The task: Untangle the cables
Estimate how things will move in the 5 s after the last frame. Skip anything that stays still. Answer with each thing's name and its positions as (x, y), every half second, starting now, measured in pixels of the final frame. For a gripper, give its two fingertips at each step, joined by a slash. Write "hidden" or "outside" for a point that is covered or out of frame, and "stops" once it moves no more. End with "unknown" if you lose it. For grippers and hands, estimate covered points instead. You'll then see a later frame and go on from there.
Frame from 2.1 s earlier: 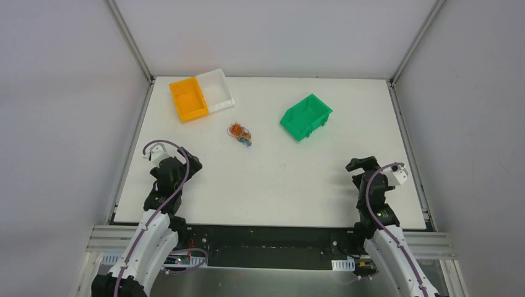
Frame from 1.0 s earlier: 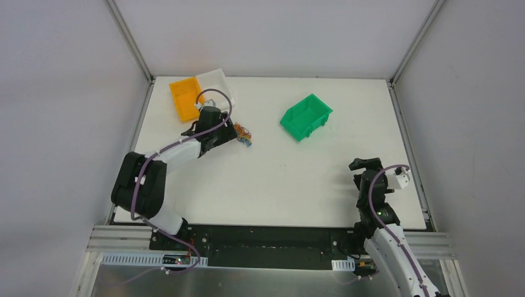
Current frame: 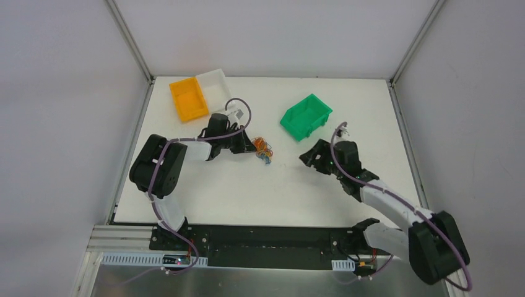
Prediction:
tangled bundle of coloured cables: (262, 150) (267, 149) (269, 150) (272, 151) (274, 152) (275, 156) (274, 156) (275, 158) (275, 160) (267, 155) (268, 155)
robot's left gripper: (257, 148)/(257, 148) (263, 145)/(263, 145) (264, 143)/(264, 143) (264, 145)/(264, 145) (248, 150)/(248, 150) (242, 158)/(242, 158) (239, 157)/(252, 158) (255, 137)/(270, 141) (266, 153)/(272, 154) (261, 149)/(261, 149) (262, 150)/(262, 150)
robot's right gripper: (301, 156)/(312, 161) (272, 153)/(278, 154) (277, 155)/(284, 157) (277, 154)/(277, 154) (307, 146)/(307, 146) (323, 146)/(323, 146) (282, 148)/(295, 151) (280, 151)/(292, 154) (286, 147)/(298, 153) (289, 151)/(297, 156) (281, 151)/(286, 155)

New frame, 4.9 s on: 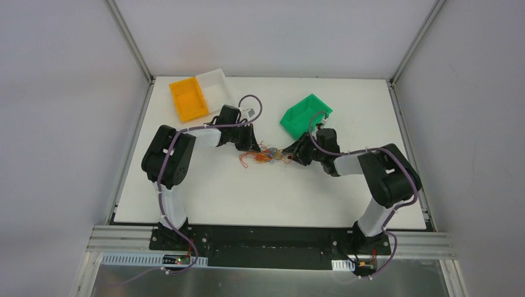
tangled bundle of coloured cables: (267, 155) (282, 152) (291, 151) (276, 153) (271, 156) (267, 158) (262, 152) (268, 140) (273, 138) (275, 142) (262, 148)
robot's left gripper: (261, 150)/(261, 150) (256, 150)/(256, 150) (232, 142)/(232, 142) (246, 143)/(261, 146) (264, 147)/(274, 153) (272, 157)/(272, 157) (262, 148)/(263, 148) (268, 137)/(268, 137) (280, 136)/(280, 136) (273, 136)/(273, 135) (240, 143)/(240, 143)
robot's right gripper: (283, 151)/(288, 156) (288, 153)/(288, 153) (327, 148)/(327, 148) (292, 150)/(292, 150) (288, 152)/(288, 152) (288, 151)/(290, 152) (298, 144)/(310, 151) (291, 144)/(301, 151) (282, 143)/(287, 147) (293, 143)/(293, 143) (324, 143)/(324, 143)

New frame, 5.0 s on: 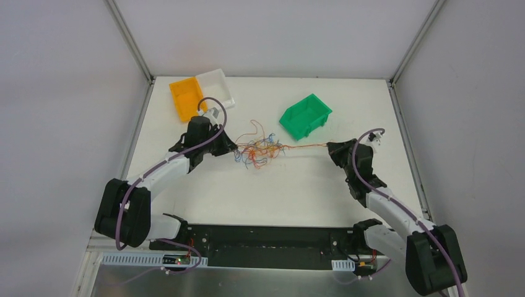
tangled bundle of coloured cables: (261, 148) (260, 165) (265, 170) (267, 171) (266, 170) (262, 155) (262, 156) (259, 161) (255, 156) (242, 158) (246, 159)
robot's left gripper: (236, 146)/(236, 145) (245, 156)/(245, 156) (252, 157)/(253, 157) (252, 157)/(252, 157) (247, 154)/(247, 154) (225, 148)/(226, 148) (232, 153)/(233, 153) (237, 156)/(238, 156) (217, 151)/(218, 151) (208, 153)/(208, 153) (226, 153)/(227, 153)
robot's right gripper: (329, 143)/(329, 143) (290, 148)/(303, 152) (260, 161)/(274, 159) (262, 166)/(278, 162) (264, 164)/(282, 159) (284, 146)/(302, 150) (292, 149)/(310, 153) (278, 155)/(291, 157) (303, 152)/(303, 152) (336, 149)/(336, 149) (302, 148)/(316, 153)

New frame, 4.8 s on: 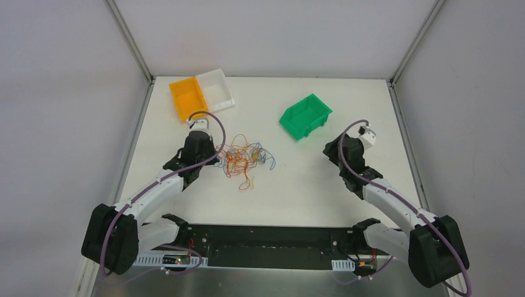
tangled bundle of coloured cables: (243, 158) (253, 161) (260, 163) (262, 159) (253, 152) (271, 148) (272, 148) (272, 148) stops
robot's left gripper: (216, 152)/(216, 152) (232, 156)/(234, 156) (226, 155)/(246, 159) (239, 157)/(245, 159) (217, 154)/(219, 154) (202, 153)/(211, 152) (214, 152)/(230, 152) (230, 145)/(245, 147) (256, 147)/(267, 148) (256, 161)/(256, 161) (246, 174)/(247, 174)
robot's right gripper: (328, 144)/(336, 151) (275, 156)/(289, 156) (271, 160)/(283, 159) (280, 157)/(292, 157) (306, 147)/(316, 150) (340, 146)/(348, 151) (301, 146)/(318, 152) (298, 147)/(314, 151) (301, 146)/(317, 151) (301, 145)/(317, 150) (285, 150)/(302, 152)

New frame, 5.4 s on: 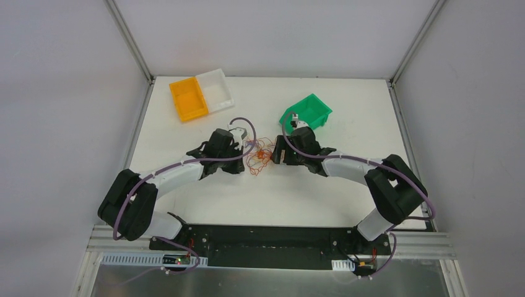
robot's left gripper: (244, 168)/(244, 168) (244, 157)/(245, 158) (236, 151)/(252, 151) (223, 170)/(242, 166) (231, 169)/(248, 164) (234, 156)/(251, 155) (247, 143)/(262, 143) (257, 139)/(270, 146) (261, 145)/(269, 151) (262, 155)/(262, 155) (264, 158)/(264, 158)
robot's right gripper: (271, 157)/(287, 158) (255, 169)/(269, 170) (261, 161)/(276, 160) (268, 157)/(285, 158) (255, 168)/(269, 168) (263, 158)/(280, 159) (271, 158)/(287, 161) (281, 152)/(296, 157) (285, 148)/(300, 154) (278, 154)/(292, 159) (270, 161)/(273, 162)

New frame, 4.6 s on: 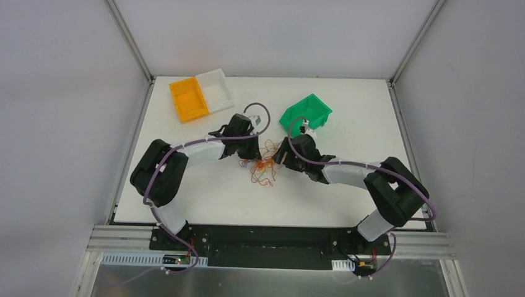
tangled bundle of coloured cables: (269, 162) (267, 159) (265, 153) (263, 153) (260, 157) (259, 158) (260, 159) (263, 160) (262, 159) (246, 153) (242, 151)
robot's left gripper: (262, 158)/(262, 158) (262, 156)/(262, 156) (228, 144)/(228, 144) (205, 152)/(205, 152) (202, 158)/(211, 155) (213, 155)/(230, 154) (235, 146)/(252, 150) (249, 151)/(262, 157) (253, 156)/(253, 156) (222, 151)/(222, 151) (219, 149)/(219, 149)
robot's right gripper: (273, 157)/(287, 162) (273, 161)/(273, 161) (311, 146)/(311, 146) (341, 150)/(341, 150) (334, 147)/(340, 154) (292, 146)/(307, 151) (295, 151)/(309, 155) (289, 154)/(300, 157) (306, 149)/(306, 149) (354, 144)/(354, 144) (388, 130)/(388, 130)

